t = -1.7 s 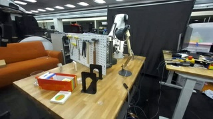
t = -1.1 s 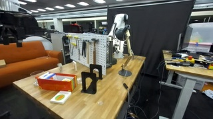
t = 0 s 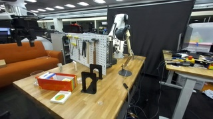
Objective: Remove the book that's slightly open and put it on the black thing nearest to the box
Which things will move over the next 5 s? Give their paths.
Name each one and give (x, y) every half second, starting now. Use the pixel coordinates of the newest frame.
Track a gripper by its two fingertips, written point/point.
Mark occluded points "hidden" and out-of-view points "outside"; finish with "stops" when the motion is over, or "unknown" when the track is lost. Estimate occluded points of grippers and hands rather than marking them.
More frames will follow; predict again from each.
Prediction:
gripper: (33, 46)/(21, 46) (47, 48)/(36, 48) (50, 47)/(40, 47) (51, 47)/(40, 47) (57, 50)/(48, 50) (64, 52)/(55, 54) (64, 52)/(55, 53) (67, 54)/(58, 56) (67, 58)/(59, 60) (65, 59)/(56, 61) (64, 62)/(55, 64)

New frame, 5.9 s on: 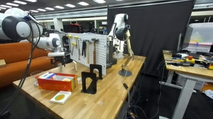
white book with orange circle: (60, 68) (63, 68) (65, 68) (66, 64) (68, 56) (68, 49) (66, 47) (69, 48) (75, 49) (79, 49) (81, 51)
gripper: (65, 67)/(56, 68) (65, 68)/(61, 68) (65, 67)/(63, 67) (67, 63)/(66, 63) (70, 55)/(69, 55) (69, 46)/(68, 46) (66, 46)/(65, 46) (68, 47)/(67, 47) (77, 46)/(76, 46) (78, 48)/(77, 49) (78, 49)/(77, 49)

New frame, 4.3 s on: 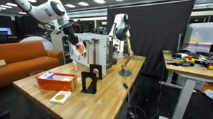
white book with orange circle: (79, 49) (79, 50) (84, 53) (88, 55) (89, 54) (90, 54) (91, 56) (90, 60) (92, 63) (92, 66) (93, 68)
gripper: (79, 48)/(78, 48) (78, 48)/(77, 49) (83, 52)/(82, 52) (87, 53)/(87, 54) (90, 53)/(89, 54) (90, 53)/(89, 54) (89, 54)/(89, 55) (88, 59)/(88, 59) (90, 62)/(90, 62) (91, 65)/(91, 64) (91, 68)/(91, 67)

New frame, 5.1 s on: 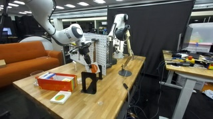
white book with orange circle: (93, 68) (93, 68) (93, 71) (92, 75) (93, 77) stops
gripper: (91, 68)/(91, 67) (92, 68)/(92, 67) (91, 71)/(91, 71) (91, 75)/(91, 75) (92, 76)/(92, 76) (92, 76)/(93, 76) (92, 77)/(93, 76) (92, 77)/(93, 76) stops

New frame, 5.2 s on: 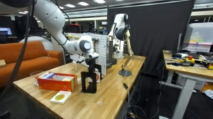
gripper: (93, 78)/(94, 75) (94, 78)/(95, 74) (94, 77)/(95, 74) (95, 77)/(95, 75) (95, 77)/(95, 76) (96, 76)/(96, 75) (93, 75)/(93, 75) (91, 79)/(91, 78) stops

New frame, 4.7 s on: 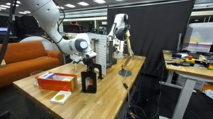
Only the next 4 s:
white book with orange circle: (91, 79) (91, 79) (91, 80) (91, 80) (91, 81) (91, 82) (91, 82) (91, 86) (91, 86)
gripper: (92, 78)/(93, 78) (92, 78)/(92, 78) (92, 79)/(92, 78) (91, 79)/(92, 76) (91, 79)/(92, 75) (91, 79)/(92, 75) (91, 76)/(93, 72) (94, 71)/(95, 67) (97, 55)/(96, 53)

